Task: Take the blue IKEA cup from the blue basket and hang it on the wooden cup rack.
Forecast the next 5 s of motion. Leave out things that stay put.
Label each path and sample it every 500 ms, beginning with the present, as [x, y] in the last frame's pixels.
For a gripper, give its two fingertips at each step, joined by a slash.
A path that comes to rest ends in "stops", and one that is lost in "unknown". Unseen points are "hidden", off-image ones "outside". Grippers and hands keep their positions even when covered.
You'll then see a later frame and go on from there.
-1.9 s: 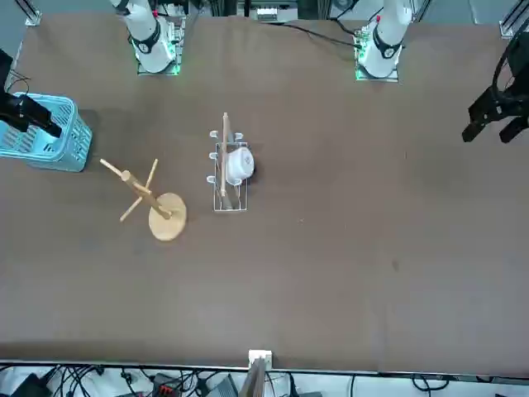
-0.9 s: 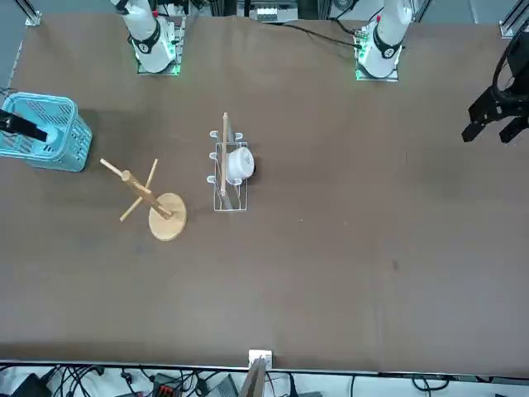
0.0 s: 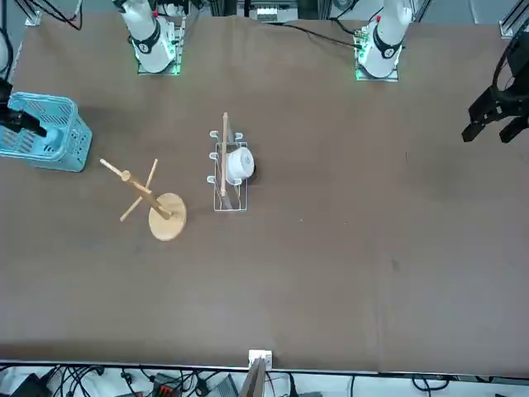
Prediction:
left gripper: [45, 134]/[17, 131] [46, 129]/[19, 129] [52, 132]/[28, 134] [55, 134]/[32, 137] [58, 135]/[36, 138] [60, 136]/[39, 139] [61, 136]/[41, 140] stops

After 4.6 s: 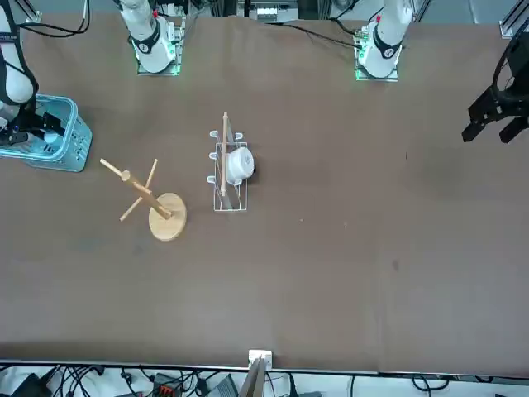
light blue cup: [54, 139] [54, 139] [54, 139] [54, 139] [52, 140] [45, 138] [17, 132] [6, 134] [12, 135] [20, 130] [41, 140]
left gripper: [63, 134]/[43, 137] [63, 134]/[43, 138] [63, 135]/[43, 138] [63, 135]/[43, 139] [62, 136]/[41, 140] [50, 128]/[26, 133] [23, 120]/[0, 127] [7, 117]/[0, 128] [7, 112]/[0, 131] [15, 104]/[3, 130] [36, 116]/[19, 144]

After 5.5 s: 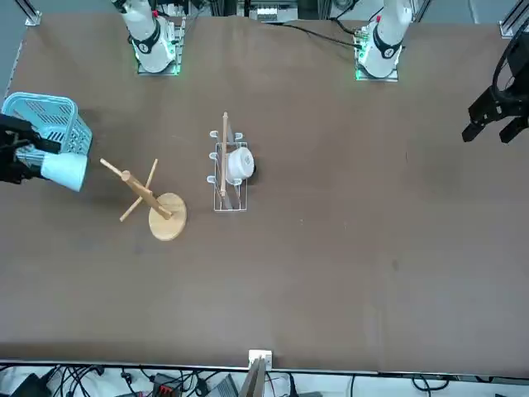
light blue cup: [64, 170] [82, 178] [88, 179] [81, 179] [70, 160] [75, 163] [80, 165] [89, 167] [97, 170] [100, 173] [103, 175]
left gripper: [60, 149]/[48, 174] [78, 157]/[67, 183] [83, 160]/[74, 184] [76, 158]/[66, 183] [64, 138]/[55, 165] [71, 141]/[61, 167] [77, 144]/[66, 169] [86, 146]/[75, 172] [93, 150]/[83, 175] [97, 153]/[87, 179] [100, 156]/[91, 181]

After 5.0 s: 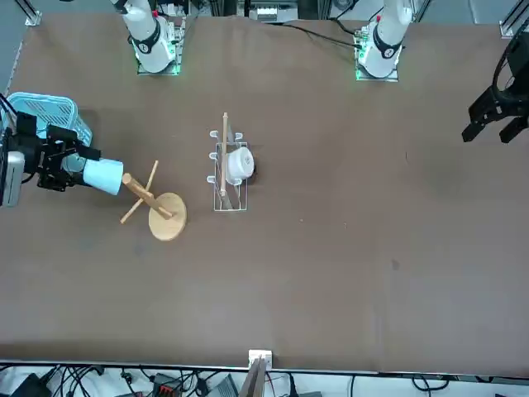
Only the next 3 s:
light blue cup: [103, 175] [114, 170] stops
left gripper: [100, 156]/[91, 181] [100, 155]/[91, 183] [89, 153]/[79, 181] [69, 148]/[51, 167] [50, 140]/[22, 144] [45, 140]/[12, 136] [57, 139]/[22, 135]

